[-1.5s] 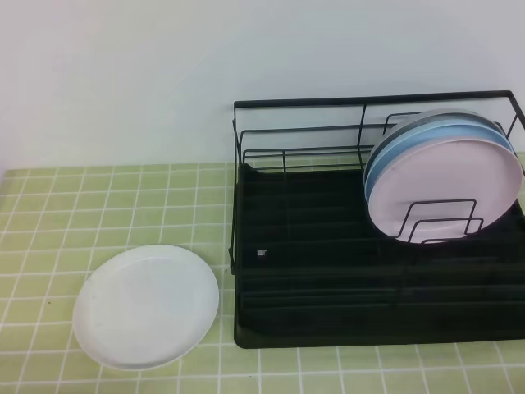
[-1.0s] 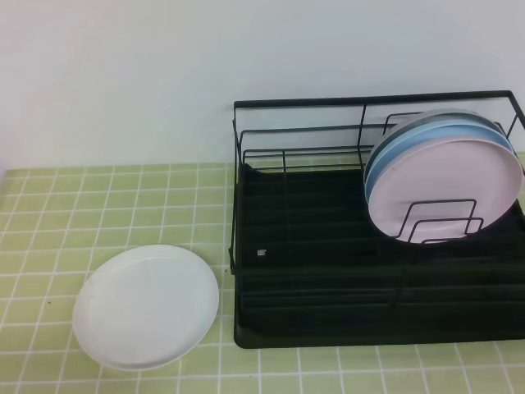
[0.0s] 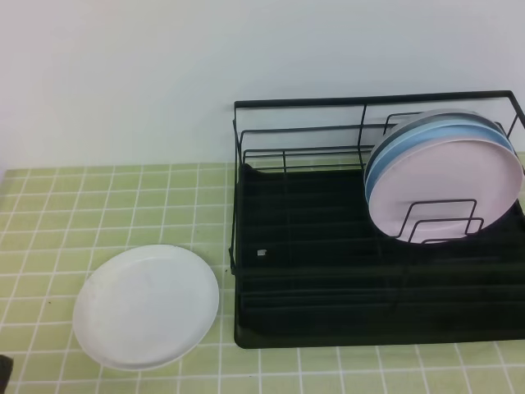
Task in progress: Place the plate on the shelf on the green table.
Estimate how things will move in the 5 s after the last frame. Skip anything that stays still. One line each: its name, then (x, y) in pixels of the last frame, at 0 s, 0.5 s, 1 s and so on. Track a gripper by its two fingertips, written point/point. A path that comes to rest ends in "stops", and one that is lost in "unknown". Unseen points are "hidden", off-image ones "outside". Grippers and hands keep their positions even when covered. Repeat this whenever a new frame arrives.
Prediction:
white plate: (146, 306) (146, 306) (146, 306) (146, 306) (146, 306) (146, 306) (148, 303) (149, 291) (155, 251) (172, 185) (273, 222)
left gripper: (11, 361)/(2, 391) (18, 322)/(5, 346) (26, 283)/(8, 302) (56, 243)/(34, 263) (63, 263)/(51, 275) (84, 292)/(57, 308) (87, 300)/(75, 307) (87, 296)/(84, 298) (88, 259)/(86, 261) (98, 193)/(94, 196) (187, 210)/(183, 213)
right gripper: outside outside outside outside outside outside outside outside outside (515, 343)/(521, 350) (436, 269)/(444, 291)

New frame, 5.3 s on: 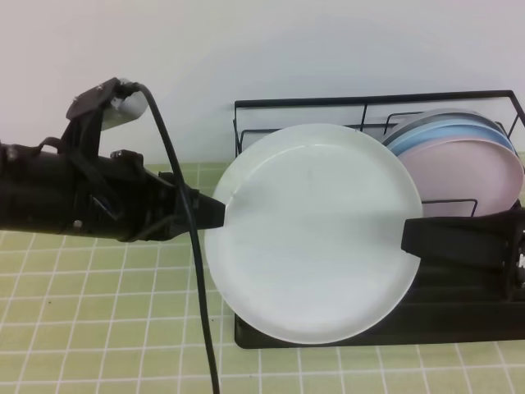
white plate: (313, 234) (317, 240) (321, 239) (360, 217) (399, 195) (438, 172) (438, 175) (438, 184) (435, 212) (442, 211) (451, 209)
left gripper: (224, 215)/(220, 218) (229, 218)/(224, 220) (229, 219)/(225, 222) (234, 227)/(230, 231) (239, 236)/(236, 241) (244, 244)/(241, 250) (244, 248)/(241, 255) (244, 252)/(240, 259) (244, 255)/(241, 262) (246, 261)/(243, 267) (247, 263)/(244, 269)
right gripper: (403, 235)/(412, 264) (406, 228)/(413, 256) (389, 250)/(394, 254) (423, 215)/(427, 216) (457, 180)/(460, 177) (491, 144)/(494, 138) (487, 147)/(491, 141) (484, 155)/(488, 150) (480, 182)/(483, 176) (490, 196)/(488, 173) (508, 212)/(495, 163)

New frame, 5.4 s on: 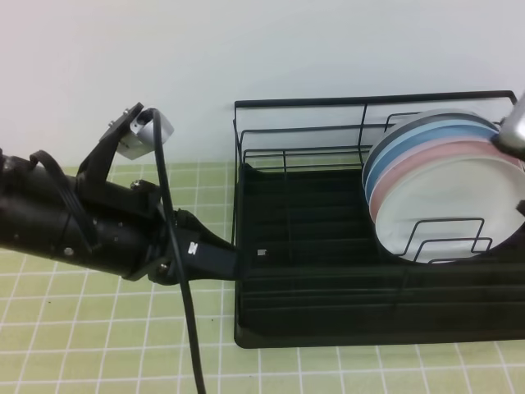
left gripper: (247, 263)/(244, 269) (213, 250)/(209, 260) (154, 274)/(153, 309) (95, 297)/(97, 358) (68, 303)/(71, 380) outside outside outside outside outside outside

